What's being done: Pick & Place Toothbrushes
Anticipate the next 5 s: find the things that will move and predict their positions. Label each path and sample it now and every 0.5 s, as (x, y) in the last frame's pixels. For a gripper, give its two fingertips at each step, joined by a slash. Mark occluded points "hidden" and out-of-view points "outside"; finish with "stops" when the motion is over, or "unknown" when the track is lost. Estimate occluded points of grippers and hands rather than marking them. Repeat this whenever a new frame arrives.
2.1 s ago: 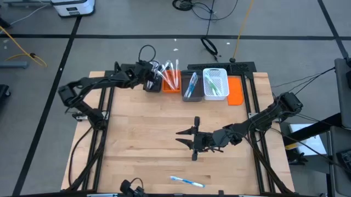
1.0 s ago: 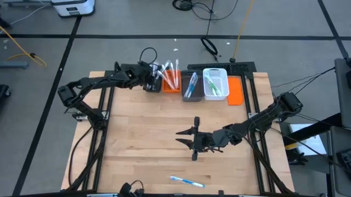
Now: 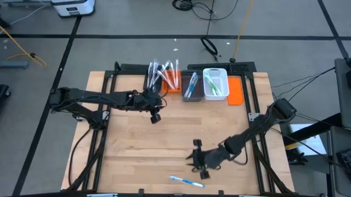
blue and white wrapped toothbrush: (188, 182) (188, 182) (188, 182) (187, 182) (187, 179) (191, 156) (197, 121) (189, 104) (180, 99) (175, 99) (175, 99)
robot's left gripper: (162, 104)/(163, 107) (163, 105)/(164, 108) (164, 105)/(165, 108) (164, 105)/(165, 108) (164, 105)/(165, 108) (164, 105)/(165, 108) (172, 104)/(173, 107) (180, 103)/(180, 107) (180, 103)/(181, 107) stops
robot's right gripper: (186, 162)/(185, 158) (191, 181)/(190, 176) (194, 185)/(193, 181) (193, 188)/(192, 184) (193, 182)/(193, 181) (195, 163)/(195, 162) (206, 128)/(206, 127) (203, 111)/(203, 110) (190, 104)/(190, 104) (187, 103)/(187, 102) (185, 105)/(186, 105)

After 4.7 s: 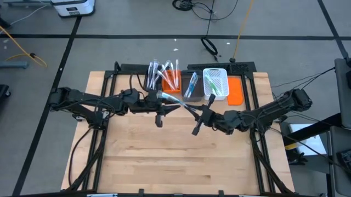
blue and white wrapped toothbrush: (174, 99) (176, 99) (178, 96) (180, 88) (184, 82) (189, 83) stops
robot's left gripper: (180, 102)/(180, 106) (180, 100)/(180, 101) (180, 98)/(180, 98) (178, 87)/(178, 87) (183, 78)/(183, 78) (191, 79)/(191, 79) (190, 83)/(190, 83) (189, 84)/(189, 84) (186, 82)/(189, 85) (175, 85)/(178, 89) (150, 91)/(152, 96)
robot's right gripper: (186, 105)/(186, 104) (187, 104)/(187, 104) (185, 106)/(187, 102) (191, 104)/(194, 99) (192, 115)/(194, 111) (192, 115)/(194, 111) (192, 115)/(194, 111) (192, 115)/(194, 111) (192, 115)/(194, 111) (198, 114)/(200, 110) (216, 108)/(218, 104)

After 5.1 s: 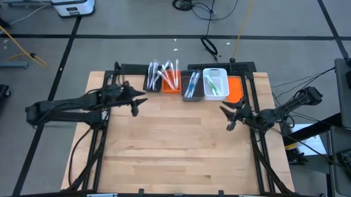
robot's left gripper: (147, 93)/(149, 98) (140, 102)/(141, 107) (140, 107)/(141, 112) stops
robot's right gripper: (219, 106)/(221, 102) (225, 105)/(227, 102) (224, 106)/(226, 103) (221, 110)/(223, 106) (222, 110)/(223, 106) (227, 101)/(229, 98) (226, 97)/(228, 95) (219, 118)/(219, 114) stops

